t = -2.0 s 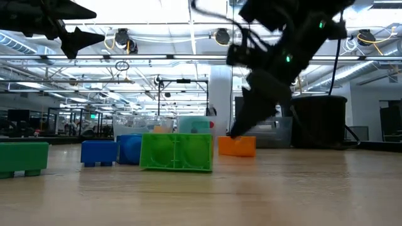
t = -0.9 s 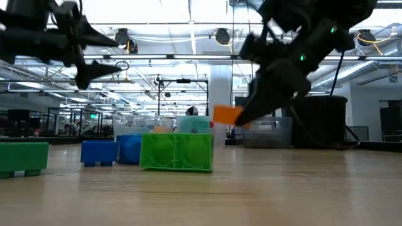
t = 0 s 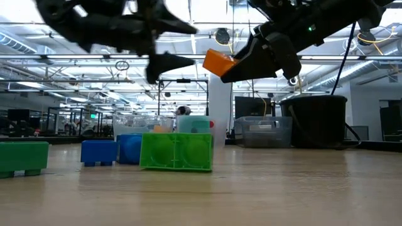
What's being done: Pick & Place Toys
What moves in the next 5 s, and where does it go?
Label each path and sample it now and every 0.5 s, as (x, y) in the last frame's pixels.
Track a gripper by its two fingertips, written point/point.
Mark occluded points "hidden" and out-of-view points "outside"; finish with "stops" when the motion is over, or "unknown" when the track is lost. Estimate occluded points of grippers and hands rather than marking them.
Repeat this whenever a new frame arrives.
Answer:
orange toy block: (220, 65) (223, 63) (224, 64) (213, 64) (153, 89) (138, 110) (130, 128) stops
robot's left gripper: (194, 61)/(195, 32) (224, 78)/(229, 49) (228, 69)/(232, 53) (217, 64)/(219, 53) (155, 85)/(160, 80) (135, 111)/(142, 107) (132, 111)/(148, 104) (142, 81)/(152, 63) (146, 84)/(155, 66) (147, 88)/(157, 70) (147, 88)/(157, 70)
robot's right gripper: (224, 75)/(225, 68) (225, 74)/(227, 65) (225, 74)/(227, 65) (225, 61)/(230, 56) (237, 34)/(241, 35) (237, 44)/(242, 45) (236, 45)/(241, 45) (196, 64)/(203, 71) (183, 129)/(187, 128) (205, 148)/(205, 148) (176, 92)/(179, 93)

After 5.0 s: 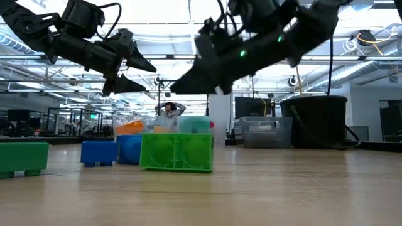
red-orange studded brick: hidden hidden (251, 147) (253, 147) (251, 147) (242, 146) (227, 127) (208, 93) (195, 71) (191, 70) (182, 65)
robot's left gripper: (147, 88)/(157, 70) (147, 88)/(157, 70) (147, 88)/(157, 69) (147, 88)/(157, 69) (147, 88)/(157, 69) (147, 88)/(157, 69) (148, 89)/(157, 68) (154, 71)/(149, 47) (184, 65)/(172, 47) (206, 74)/(200, 59) (202, 67)/(200, 63)
robot's right gripper: (176, 92)/(179, 93) (189, 138)/(189, 138) (236, 103)/(236, 103) (256, 131)/(263, 139) (248, 141)/(252, 146) (248, 143)/(249, 143) (242, 133)/(242, 133) (215, 86)/(215, 87) (209, 75)/(209, 76) stops

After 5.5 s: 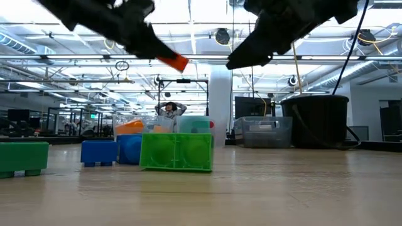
red-orange studded brick: (172, 60) (152, 97) (147, 121) (146, 129) stops
light green two-stud block: (177, 152) (177, 152) (177, 152) (177, 152) (177, 152) (178, 152) (177, 149) (194, 155) (194, 155) (195, 152) (196, 150)
robot's left gripper: (178, 58)/(178, 56) (149, 101)/(153, 101) (150, 108)/(164, 108) (150, 76)/(151, 65) (137, 69)/(137, 54) (136, 72)/(138, 57) stops
robot's right gripper: (230, 56)/(227, 63) (231, 42)/(227, 50) (230, 38)/(226, 47) (234, 32)/(230, 43) (205, 55)/(192, 77) (190, 155)/(188, 156) (191, 153)/(188, 153) (193, 110)/(192, 111) (199, 120)/(190, 134) (205, 133)/(204, 136) (205, 139)/(202, 139)

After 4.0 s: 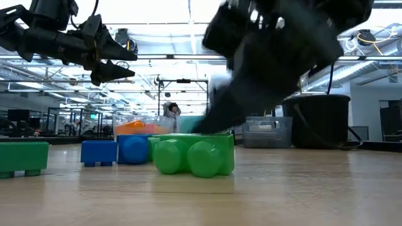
light green two-stud block: (194, 155) (195, 152) (196, 150) (197, 149) (204, 122) (203, 91) (199, 62) (188, 52) (172, 54) (150, 102) (151, 126)
robot's left gripper: (136, 73)/(138, 58) (136, 73)/(138, 57) (136, 73)/(138, 57) (136, 72)/(138, 56) (135, 79)/(138, 58) (159, 81)/(161, 56) (201, 62)/(203, 37) (205, 56)/(206, 40) (178, 56)/(183, 50) (150, 102)/(157, 101) (146, 109)/(163, 108)
robot's right gripper: (199, 120)/(190, 134) (205, 133)/(204, 136) (205, 139)/(202, 139) (200, 155)/(199, 152) (210, 131)/(207, 129) (203, 87)/(203, 79) (200, 71)/(203, 62) (198, 58)/(202, 49) (201, 50)/(210, 44) (211, 48)/(219, 46) (212, 50)/(219, 47)

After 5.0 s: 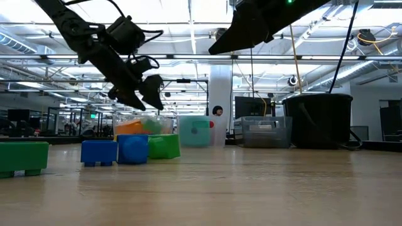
light green two-stud block: (163, 147) (163, 147) (163, 147) (167, 147) (211, 147) (213, 147) (222, 146) (222, 146) (220, 146) (217, 146) (216, 140)
robot's left gripper: (146, 109)/(163, 108) (144, 81)/(153, 73) (144, 71)/(149, 59) (144, 74)/(150, 64) (146, 83)/(154, 74) (147, 83)/(154, 72) (147, 82)/(155, 71) (147, 82)/(155, 71) (147, 82)/(155, 71) (147, 82)/(155, 71) (148, 81)/(157, 67)
robot's right gripper: (212, 50)/(219, 47) (211, 49)/(219, 48) (164, 75)/(170, 81) (139, 122)/(146, 121) (189, 129)/(192, 127) (206, 124)/(210, 125) (223, 138)/(221, 132) (217, 138)/(225, 136) (221, 156)/(221, 148) (222, 154)/(221, 150) (222, 152)/(221, 147)

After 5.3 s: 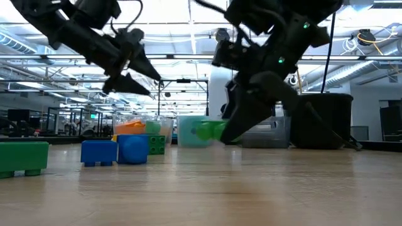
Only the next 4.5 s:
light green two-stud block: (215, 131) (206, 97) (200, 75) (191, 71) (160, 80) (146, 104) (149, 126) (149, 127) (150, 127) hidden
robot's left gripper: (150, 91)/(161, 77) (186, 82)/(186, 55) (212, 86)/(211, 55) (211, 76)/(210, 62) (168, 84)/(172, 79) (149, 109)/(155, 108) (145, 106)/(159, 103) (149, 107)/(156, 95) (138, 133)/(148, 128) (163, 149)/(170, 139)
robot's right gripper: (221, 136)/(218, 131) (212, 101)/(211, 93) (203, 85)/(203, 76) (201, 83)/(202, 73) (210, 67)/(215, 58) (210, 67)/(214, 59) (210, 67)/(214, 59) (209, 66)/(214, 59) stops

